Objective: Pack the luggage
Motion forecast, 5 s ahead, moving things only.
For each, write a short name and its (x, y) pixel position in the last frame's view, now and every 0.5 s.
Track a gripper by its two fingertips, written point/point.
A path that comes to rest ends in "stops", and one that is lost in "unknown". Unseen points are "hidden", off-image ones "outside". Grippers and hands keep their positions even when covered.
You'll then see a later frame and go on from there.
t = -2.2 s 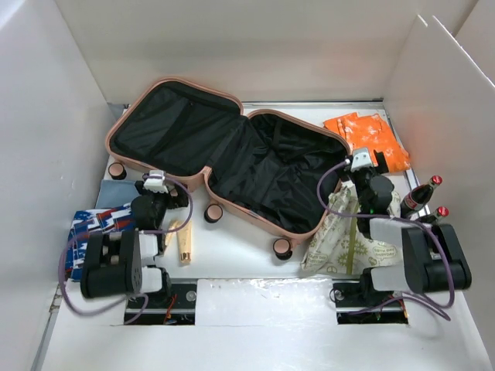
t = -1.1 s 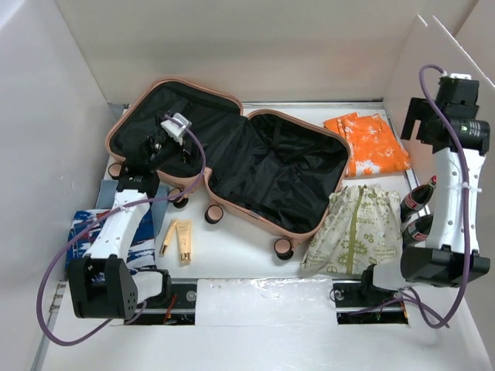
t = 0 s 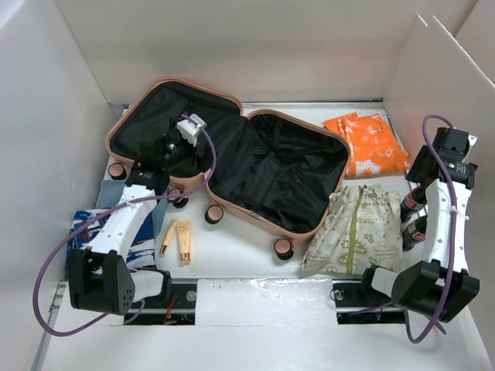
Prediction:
glass cola bottle: (417, 199) (417, 199) (415, 201) (413, 182) (376, 160) (292, 167) (259, 164) (249, 159) (245, 158) (244, 165) (244, 165)
robot's left gripper: (195, 133)/(218, 151) (193, 132)/(216, 151) (192, 132)/(216, 150) (194, 132)/(217, 150) (190, 131)/(214, 148) (183, 135)/(209, 148) (179, 138)/(206, 150) (178, 139)/(206, 150) (178, 139)/(206, 150) (179, 143)/(206, 154) (179, 145)/(206, 156)
robot's right gripper: (421, 181)/(450, 193) (423, 179)/(442, 187) (426, 180)/(436, 184) (420, 168)/(431, 171) (381, 115)/(392, 115) (283, 143)/(291, 141) (253, 138)/(259, 137) (244, 123)/(251, 122) (253, 130)/(259, 131) (254, 138)/(259, 142) (253, 135)/(269, 143)

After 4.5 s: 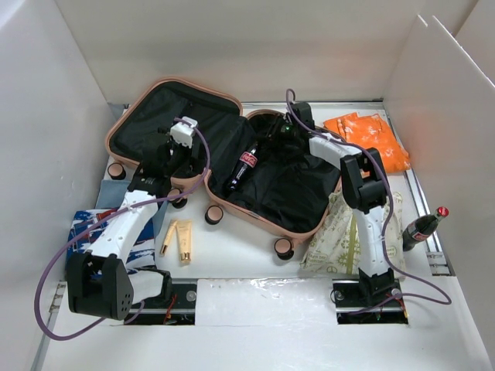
glass cola bottle: (421, 230) (421, 230) (421, 230) (421, 230) (421, 230) (421, 230) (421, 230) (421, 230) (419, 216) (414, 179) (297, 141)
robot's left gripper: (179, 143)/(206, 154) (179, 145)/(206, 156) (180, 141)/(207, 152) (192, 137)/(217, 150) (195, 134)/(220, 148) (200, 131)/(225, 146) (198, 132)/(223, 146) (197, 132)/(222, 146) (197, 132)/(222, 146) (196, 136)/(221, 149) (181, 144)/(209, 154)
robot's right gripper: (255, 137)/(259, 141) (253, 134)/(270, 142) (297, 110)/(325, 110) (408, 183)/(437, 205) (436, 206)/(461, 233) (431, 203)/(456, 228) (430, 199)/(453, 220) (435, 206)/(443, 214) (435, 201)/(444, 207) (424, 144)/(435, 147) (293, 113)/(302, 112)

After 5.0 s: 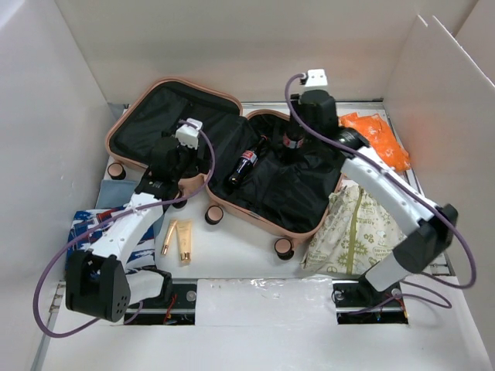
glass cola bottle: (293, 140) (262, 158) (260, 162) (260, 164) (260, 166) (274, 177) (274, 183) (276, 184) stops
robot's left gripper: (181, 144)/(209, 154) (176, 152)/(205, 160) (176, 152)/(204, 160) (176, 151)/(204, 161) (178, 153)/(206, 162) (178, 153)/(206, 162) (179, 152)/(206, 162) (179, 153)/(206, 162) (177, 169)/(201, 184) (176, 197)/(196, 219) (171, 187)/(197, 202)
robot's right gripper: (293, 113)/(302, 112) (269, 129)/(276, 130) (275, 136)/(279, 139) (274, 140)/(279, 144) (274, 146)/(281, 151) (274, 155)/(281, 156) (269, 152)/(275, 155) (275, 154)/(286, 160) (279, 149)/(300, 153) (270, 144)/(295, 141) (266, 170)/(292, 165)

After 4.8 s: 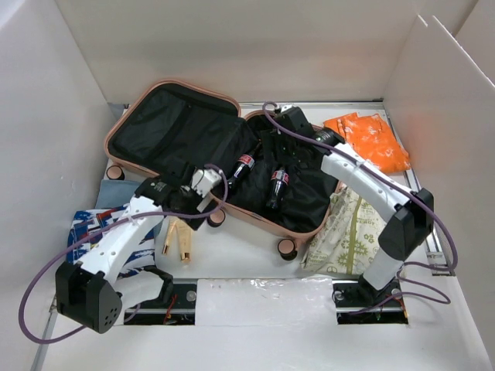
robot's left gripper: (178, 204)/(200, 223) (176, 194)/(206, 196) (176, 224)/(205, 221) (175, 237)/(204, 233) (175, 237)/(203, 233) (172, 235)/(202, 231) (172, 209)/(200, 204) (125, 161)/(157, 153) (69, 177)/(107, 160) (80, 172)/(118, 158) (83, 173)/(120, 157)
robot's right gripper: (266, 160)/(291, 156) (272, 196)/(298, 191) (285, 197)/(312, 195) (291, 194)/(319, 192) (310, 180)/(339, 181) (317, 173)/(347, 174) (277, 185)/(306, 179) (206, 222)/(231, 208) (172, 244)/(194, 232) (176, 245)/(190, 240) (189, 244)/(192, 243)

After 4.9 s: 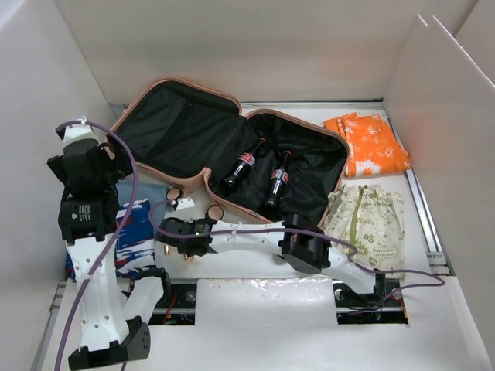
large beige cosmetic tube: (187, 240) (199, 209) (240, 178) (259, 174) hidden hidden (265, 180) stops
slim beige cosmetic tube: (166, 237) (166, 237) (166, 237) (166, 237) (166, 237) (166, 237) (166, 237) (169, 235) (176, 233) (180, 220) (214, 185)
robot's right gripper: (185, 243)/(188, 242) (195, 207)/(199, 207) (247, 172)/(250, 174) (257, 180)/(260, 181) (247, 176)/(268, 182) (175, 197)/(201, 196) (165, 231)/(179, 227) (165, 233)/(174, 231) (177, 232)/(182, 231) (182, 230)/(185, 230) (217, 150)/(220, 150)

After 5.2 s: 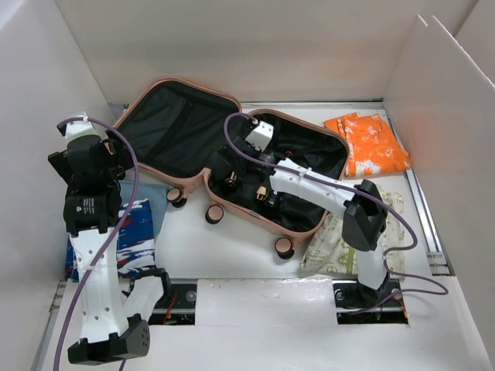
slim beige cosmetic tube: (239, 166) (251, 177) (248, 179) stops
cream cloth with green print: (357, 232) (357, 232) (357, 232) (357, 232) (357, 232) (357, 232) (357, 232) (355, 233) (362, 228) (379, 210) (391, 179)
robot's left gripper: (80, 169)/(117, 153) (80, 166)/(117, 151) (81, 166)/(118, 151) (103, 145)/(142, 142) (164, 134)/(195, 148) (175, 133)/(205, 150) (168, 128)/(200, 144) (157, 122)/(191, 136) (150, 121)/(186, 134) stops
robot's right gripper: (238, 158)/(240, 159) (251, 171)/(253, 172) (245, 175)/(261, 181) (237, 142)/(265, 144) (373, 162)/(401, 178) (381, 201)/(408, 213) (376, 220)/(402, 231) (376, 223)/(382, 226) (383, 213)/(384, 214) (398, 192)/(399, 192) (413, 166)/(415, 167)

